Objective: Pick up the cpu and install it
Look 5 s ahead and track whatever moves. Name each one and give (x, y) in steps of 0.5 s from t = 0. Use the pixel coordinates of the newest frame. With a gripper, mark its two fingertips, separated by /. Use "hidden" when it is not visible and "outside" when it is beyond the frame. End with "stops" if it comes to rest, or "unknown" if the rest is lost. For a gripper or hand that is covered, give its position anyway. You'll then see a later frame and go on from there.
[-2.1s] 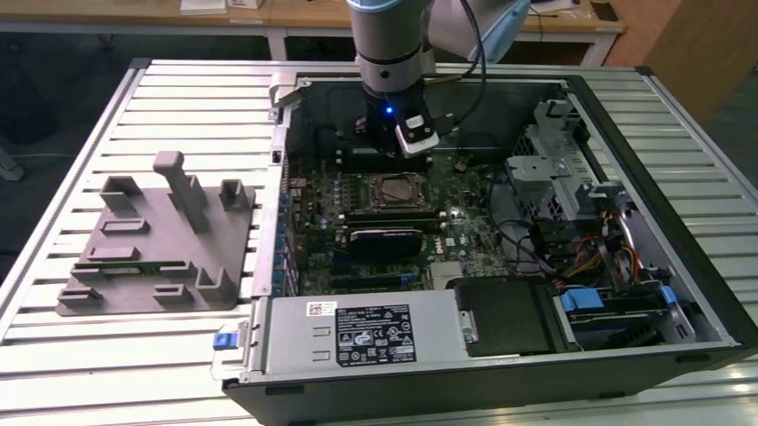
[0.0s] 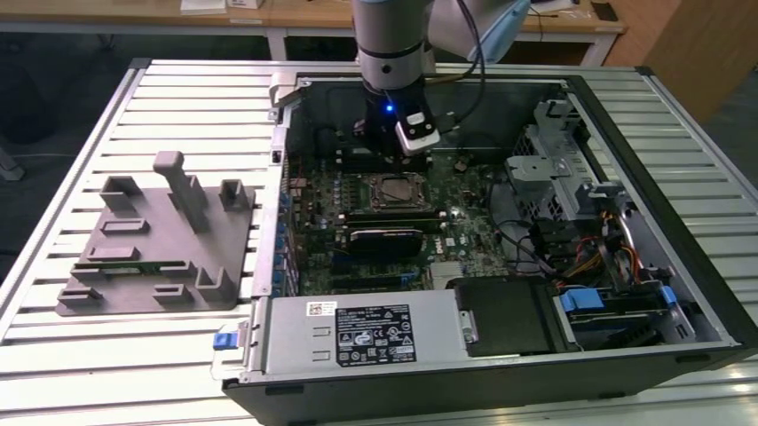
gripper: (398, 175)/(398, 175) (398, 180)/(397, 180) (396, 184)/(396, 184) (395, 190)/(395, 190) (393, 192)/(393, 192) (393, 192)/(393, 192) (394, 191)/(393, 190) stops

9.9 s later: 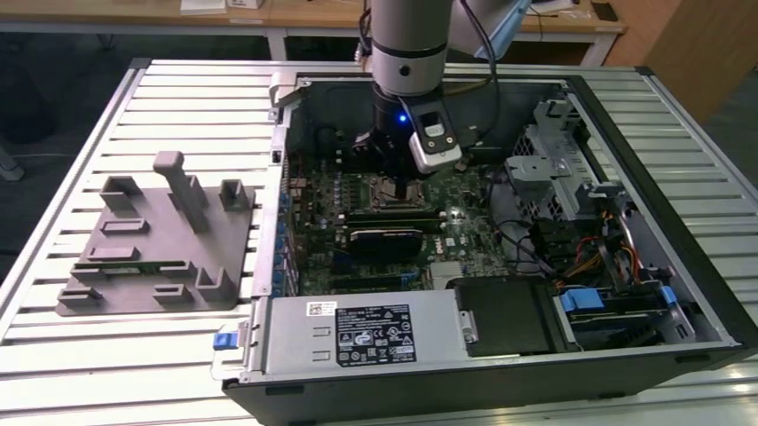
gripper: (401, 199)/(400, 199) (398, 202)/(398, 202) (394, 202)/(394, 202) (392, 205)/(391, 205) (389, 207)/(388, 207) (385, 209)/(385, 209) (382, 210)/(382, 210) (381, 210)/(380, 210) stops

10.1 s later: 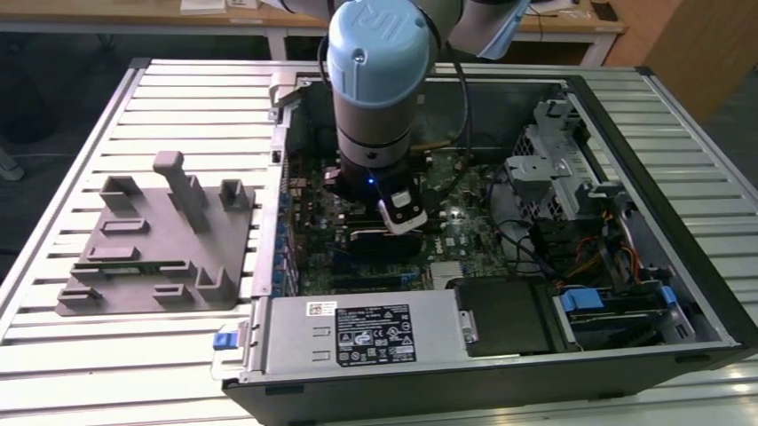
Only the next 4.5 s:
gripper: (371, 212)/(370, 212) (371, 210)/(370, 210) (371, 204)/(371, 204) (372, 200)/(371, 200) (376, 204)/(375, 204) (384, 202)/(384, 202) (390, 198)/(390, 198) (395, 197)/(395, 196) (399, 195)/(399, 195) (402, 194)/(402, 194)

